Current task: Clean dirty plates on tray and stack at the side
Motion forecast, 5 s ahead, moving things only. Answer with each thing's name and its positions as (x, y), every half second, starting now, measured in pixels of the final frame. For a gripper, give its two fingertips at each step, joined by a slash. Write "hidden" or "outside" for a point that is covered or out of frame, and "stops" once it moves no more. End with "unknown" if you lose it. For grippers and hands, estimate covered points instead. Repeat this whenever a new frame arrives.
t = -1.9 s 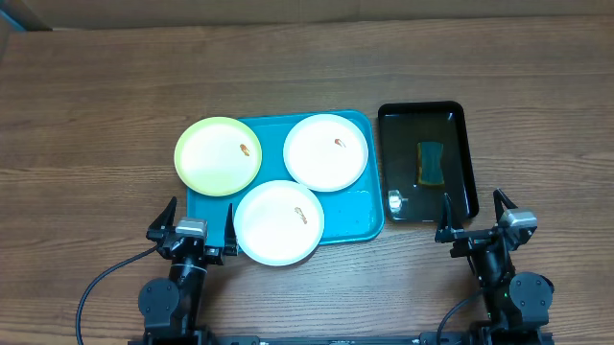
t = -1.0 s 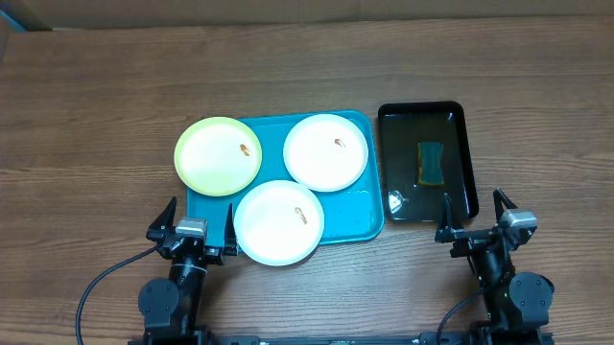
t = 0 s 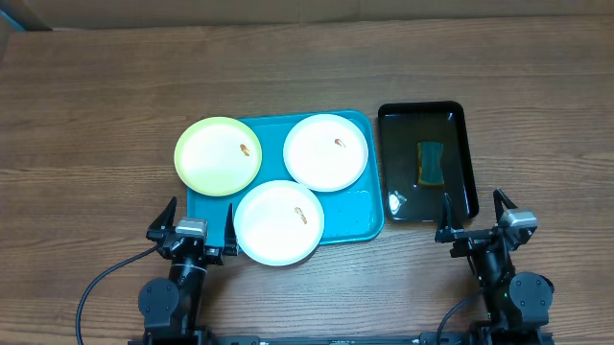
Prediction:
robot's left gripper: (176, 199)/(228, 205) (176, 199)/(228, 205) (176, 199)/(228, 205) (190, 192)/(241, 205) (216, 187)/(262, 202) (245, 147)/(265, 143) (269, 146)/(291, 140) (282, 162)/(301, 159) (270, 161)/(292, 157) (273, 161)/(295, 157) (277, 162)/(293, 159)
robot's right gripper: (445, 196)/(494, 191) (445, 196)/(494, 191) (445, 196)/(494, 191) (445, 196)/(494, 191) (445, 196)/(494, 191) (445, 196)/(494, 191) (445, 196)/(494, 191) (445, 196)/(494, 191) (445, 196)/(494, 191) (450, 195)/(499, 195) (467, 157)/(522, 162)

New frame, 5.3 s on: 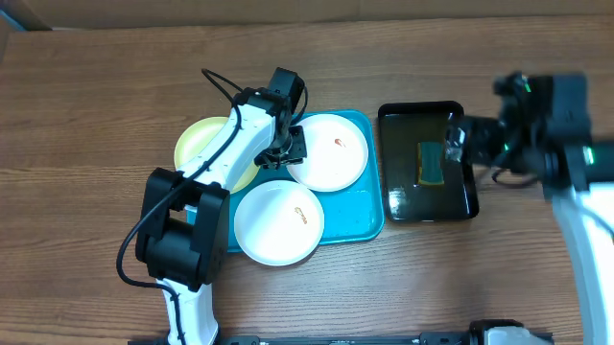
green and yellow sponge: (431, 164) (431, 164) (431, 164) (431, 164) (430, 167) (429, 169) (427, 173) (423, 177) stops
robot's right gripper: (442, 133)/(493, 140) (426, 138)/(462, 144) (425, 154)/(453, 158) (425, 171)/(438, 173) (414, 161)/(444, 166) (423, 159)/(430, 161) (413, 177)/(446, 183) (418, 186)/(427, 188) (408, 180)/(436, 183) (403, 176)/(432, 179) (419, 180)/(420, 180)

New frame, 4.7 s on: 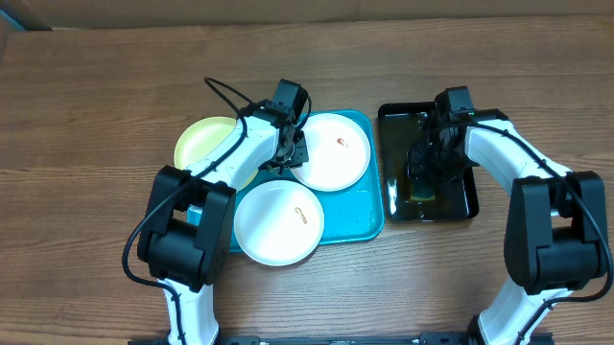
green and yellow sponge: (422, 180) (426, 177) (426, 172) (418, 165) (398, 151) (377, 137) (357, 123) (354, 140) (353, 147) stops
robot's right gripper: (406, 174)/(427, 177) (423, 170)/(423, 170) (427, 163)/(427, 163) (416, 158)/(416, 158) (420, 155)/(420, 155) (404, 141)/(404, 141) (351, 121)/(351, 121) (346, 136)/(347, 136) (342, 142)/(359, 137) (345, 142)/(356, 138) (349, 142)/(351, 141)

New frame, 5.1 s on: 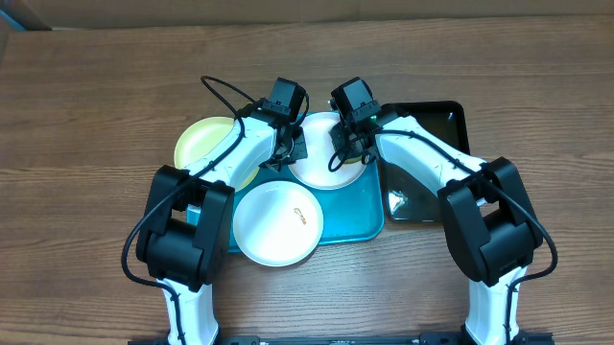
white plate: (326, 151) (327, 151) (327, 150) (327, 151) (327, 150) (328, 150) (328, 150) (328, 150) (333, 139) (337, 128) (346, 119)
green and yellow sponge: (353, 148) (355, 132) (354, 142) (348, 149) (350, 149) (423, 139) (429, 172) stops
robot's left gripper: (286, 156)/(287, 155) (287, 156)/(287, 156) (287, 156)/(287, 156) (286, 156)/(287, 156) (287, 155)/(287, 155) (281, 156)/(292, 154) (279, 157)/(295, 154) (283, 158)/(294, 157) (291, 153)/(291, 153) (292, 118)/(292, 118) (307, 117)/(307, 117)
robot's right gripper: (351, 142)/(351, 142) (352, 121)/(352, 121) (353, 137)/(354, 137) (343, 147)/(343, 147) (347, 139)/(347, 139) (428, 143)/(428, 143) (422, 171)/(436, 173) (423, 129)/(464, 139) (438, 128)/(481, 141) (438, 128)/(480, 141) (439, 117)/(481, 130)

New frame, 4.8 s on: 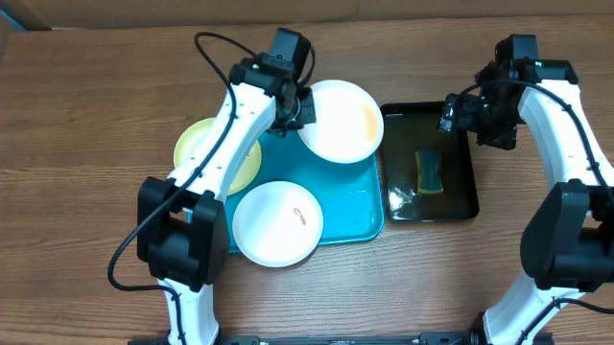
white plate: (340, 122) (356, 114) (373, 106) (402, 98) (428, 90) (402, 85) (338, 87) (274, 90) (223, 111) (172, 132) (121, 153)
robot's left gripper: (298, 121)/(298, 120) (319, 113)/(319, 113) (336, 100)/(337, 100) (381, 82)/(381, 82) (405, 65)/(405, 65) (402, 64)/(402, 64) (359, 89)/(359, 89) (219, 102)/(219, 102) (67, 166)/(67, 166) (91, 189)/(91, 188) (109, 178)/(122, 145)
robot's right gripper: (438, 127)/(481, 141) (477, 107)/(515, 129) (562, 121)/(590, 157) stops

